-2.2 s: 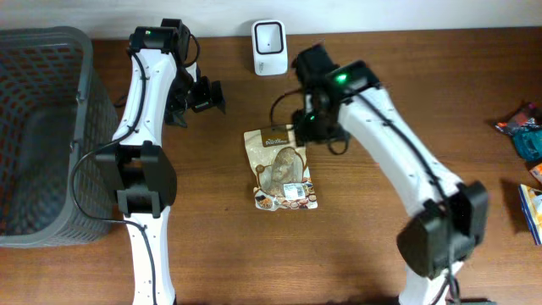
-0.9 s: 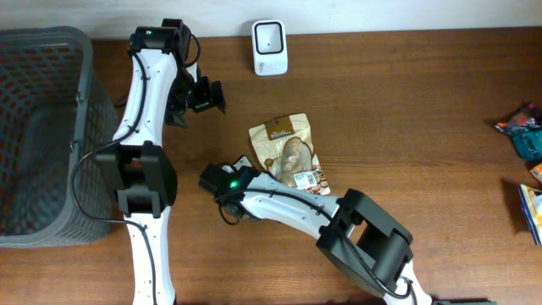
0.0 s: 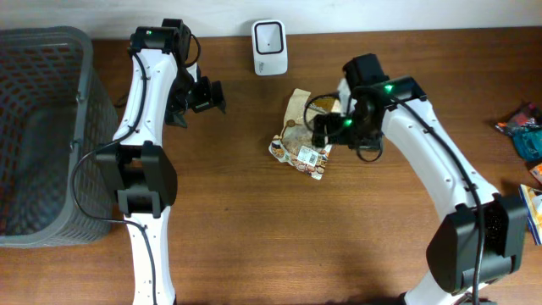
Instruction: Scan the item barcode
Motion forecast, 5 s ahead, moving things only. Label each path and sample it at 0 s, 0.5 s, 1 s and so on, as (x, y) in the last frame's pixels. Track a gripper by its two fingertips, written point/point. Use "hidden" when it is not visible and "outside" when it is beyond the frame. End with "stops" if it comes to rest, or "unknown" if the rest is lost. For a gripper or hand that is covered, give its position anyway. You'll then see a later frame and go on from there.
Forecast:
beige snack pouch: (309, 134) (309, 134) (324, 140) (312, 132) (228, 93) (215, 115) (229, 134) (242, 142) (280, 171) stops
robot's left gripper: (189, 125)/(225, 112) (227, 119)/(261, 110) (298, 127)/(328, 138) (314, 140)/(315, 140) (225, 97)/(226, 97) (201, 134)/(202, 135) (268, 136)/(289, 151) (210, 127)/(210, 127) (280, 146)/(280, 146) (177, 92)/(215, 83) (177, 92)/(215, 83)
robot's right gripper: (314, 142)/(352, 145) (399, 117)/(433, 138) (401, 117)/(434, 138) (401, 117)/(434, 138) (401, 117)/(434, 138) (401, 117)/(434, 138) (401, 117)/(434, 138) (401, 117)/(434, 138) (401, 117)/(434, 138) (323, 123)/(354, 114) (275, 186)/(280, 158)

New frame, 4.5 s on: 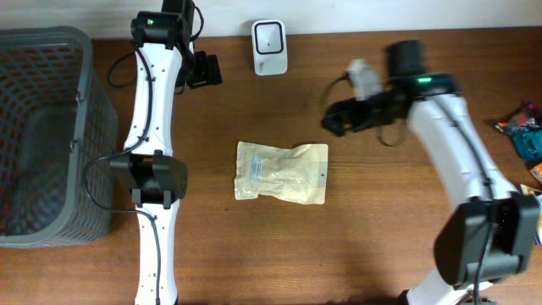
beige snack pouch: (281, 173) (281, 173) (281, 167) (282, 143) (284, 126) (284, 135) (282, 132) (284, 130) (283, 125) (279, 117) (268, 52)
robot's right gripper: (323, 123)/(354, 114) (275, 186)/(280, 158) (275, 182)/(278, 167) (284, 144)/(284, 144) (278, 98)/(278, 98) (262, 132)/(292, 116) (274, 136)/(291, 128) (275, 123)/(285, 119) (267, 135)/(299, 124) (282, 120)/(283, 120) (280, 45)/(280, 45)

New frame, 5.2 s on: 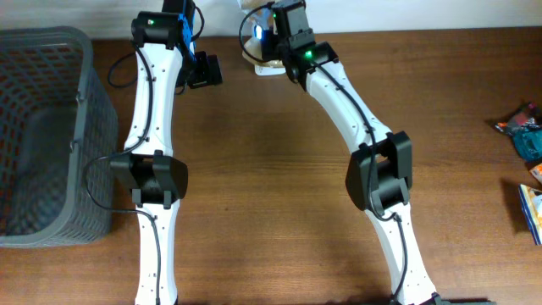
beige snack pouch: (263, 34) (303, 49) (528, 124) (526, 142) (523, 161) (522, 172) stops
robot's left gripper: (177, 92)/(215, 83) (177, 92)/(215, 83) (177, 92)/(215, 83) (177, 92)/(215, 83) (177, 92)/(215, 83) (177, 92)/(215, 83) (177, 92)/(215, 83) (177, 92)/(215, 83) (177, 92)/(215, 83) (176, 93)/(214, 84) (184, 62)/(231, 61)
robot's right gripper: (272, 36)/(272, 36) (311, 39)/(311, 39) outside outside (529, 129)/outside (426, 217)/(467, 245) (376, 205)/(418, 196) (371, 189)/(412, 179) (378, 186)/(421, 181) stops

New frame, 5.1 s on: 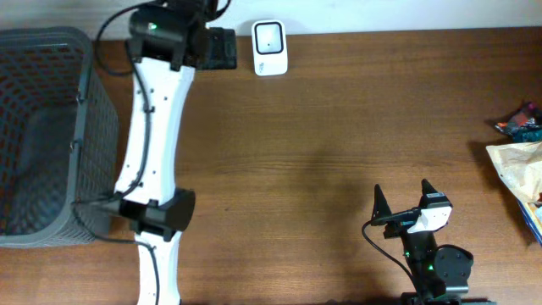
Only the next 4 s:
robot's left gripper: (175, 54)/(224, 53) (171, 113)/(221, 128) (128, 197)/(179, 198) (135, 192)/(181, 192) (126, 196)/(173, 191) stops
robot's right gripper: (378, 186)/(421, 180) (379, 186)/(422, 181) (379, 186)/(422, 180) (379, 186)/(422, 180) (379, 186)/(422, 180) (379, 186)/(422, 180) (379, 186)/(422, 180) (379, 186)/(422, 180) (388, 184)/(433, 182)

